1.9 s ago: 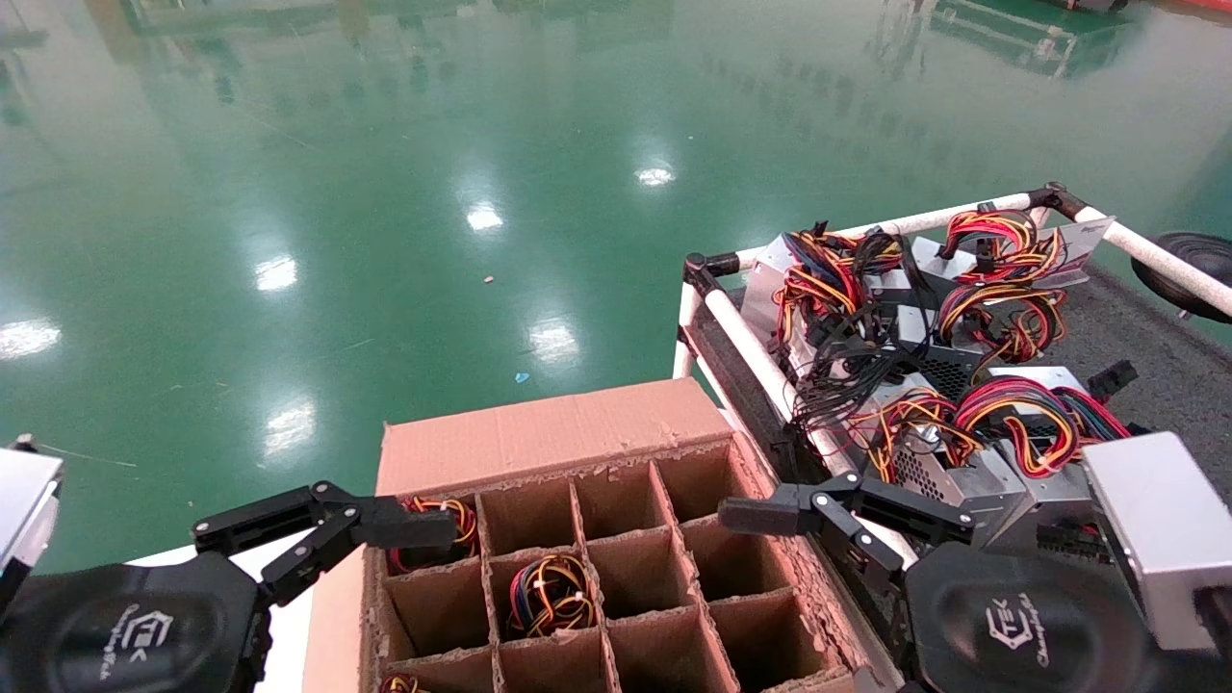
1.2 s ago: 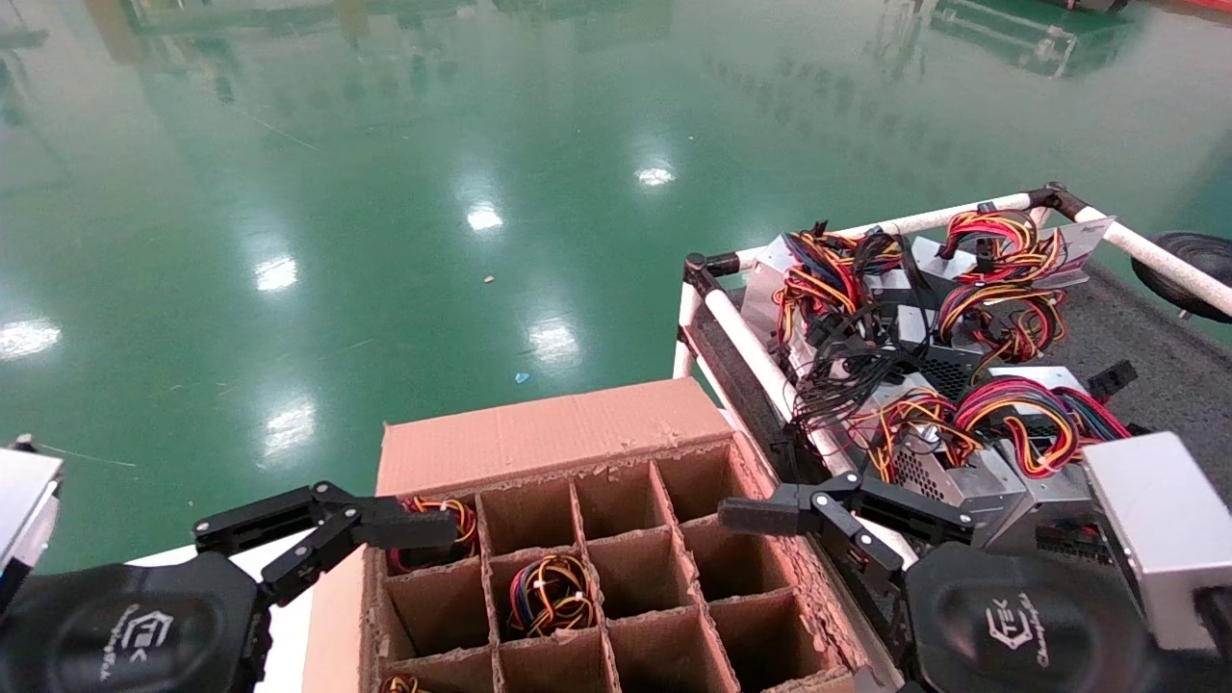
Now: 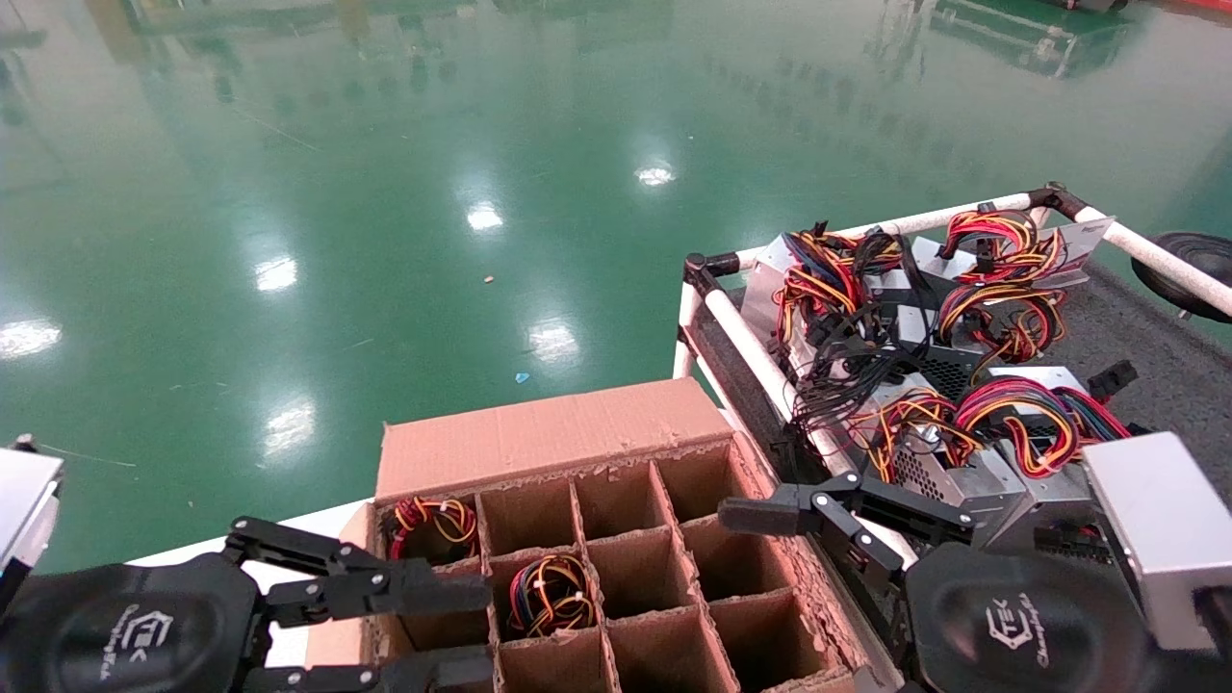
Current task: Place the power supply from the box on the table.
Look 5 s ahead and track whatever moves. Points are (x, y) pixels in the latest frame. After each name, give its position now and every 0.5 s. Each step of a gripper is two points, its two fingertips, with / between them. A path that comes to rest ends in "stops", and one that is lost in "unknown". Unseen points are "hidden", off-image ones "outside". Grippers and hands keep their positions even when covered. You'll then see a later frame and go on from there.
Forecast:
left gripper: (489, 593)/(491, 662) (487, 616)/(487, 637) (487, 616)/(487, 637) (476, 586)/(475, 656) (465, 557)/(463, 674) (454, 527)/(450, 691) stops
right gripper: (720, 514)/(728, 691) (720, 514)/(728, 691) (720, 514)/(728, 691) (621, 518)/(617, 654) (521, 523)/(506, 615) (422, 527)/(395, 576) (400, 524)/(383, 572) (395, 527)/(379, 576) (400, 514)/(391, 558) (403, 507)/(396, 538) (405, 500)/(400, 518)

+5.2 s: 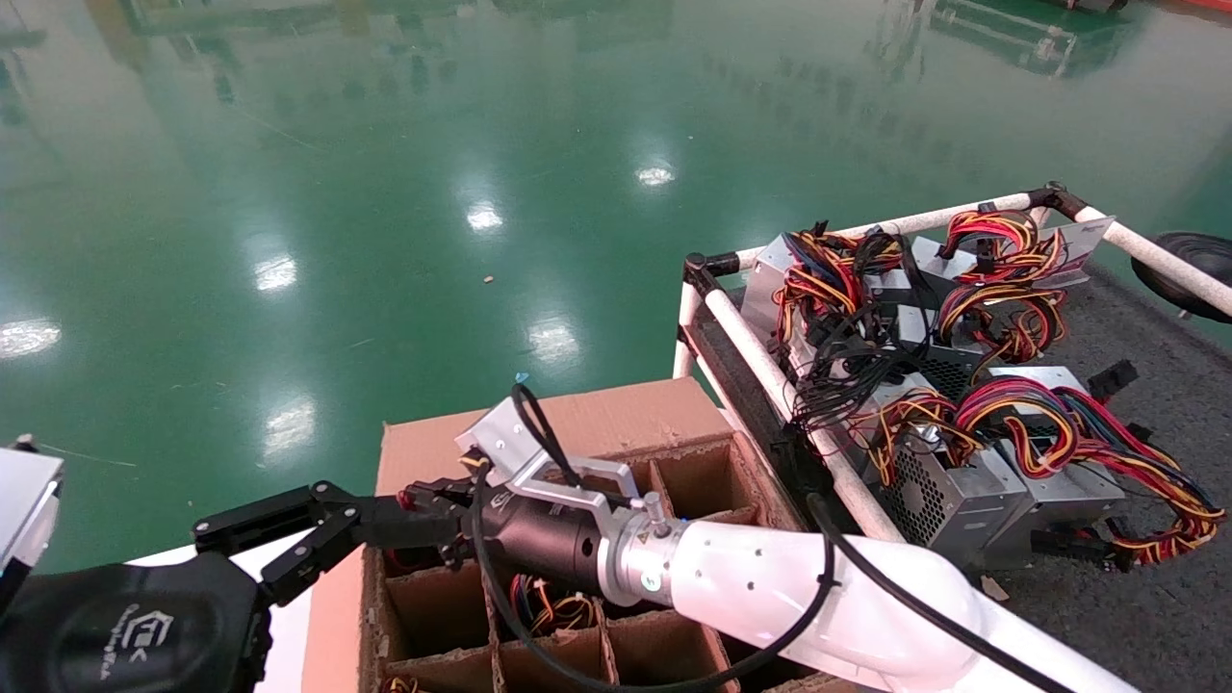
grey power supply with coloured cables: (437, 549) (435, 538) (435, 517) (498, 418) (756, 228) (938, 233) (1119, 238) (1195, 254) (1113, 289) (1074, 283) (1066, 316)
right gripper: (406, 497)/(402, 510) (420, 440)/(416, 452) (439, 364)/(435, 376) (533, 192)/(527, 203) (780, 0)/(774, 0) outside outside outside outside (1159, 83)/(1153, 94) (1133, 156)/(1128, 167)

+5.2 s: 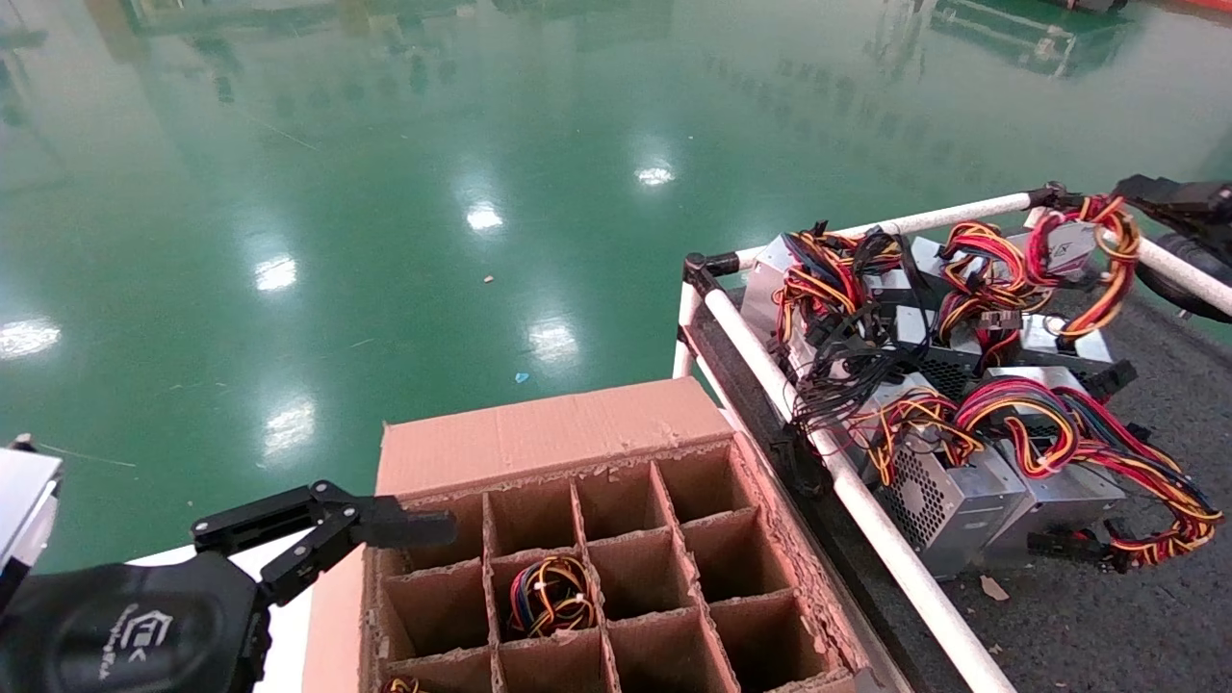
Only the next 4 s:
right gripper: (1122, 185)/(1118, 196) (1120, 185)/(1129, 205) (1116, 179)/(1143, 217) (1054, 172)/(1079, 206) (949, 203)/(952, 221) (864, 276)/(836, 324) (771, 418)/(753, 564) (719, 519)/(728, 691) (716, 525)/(728, 691)

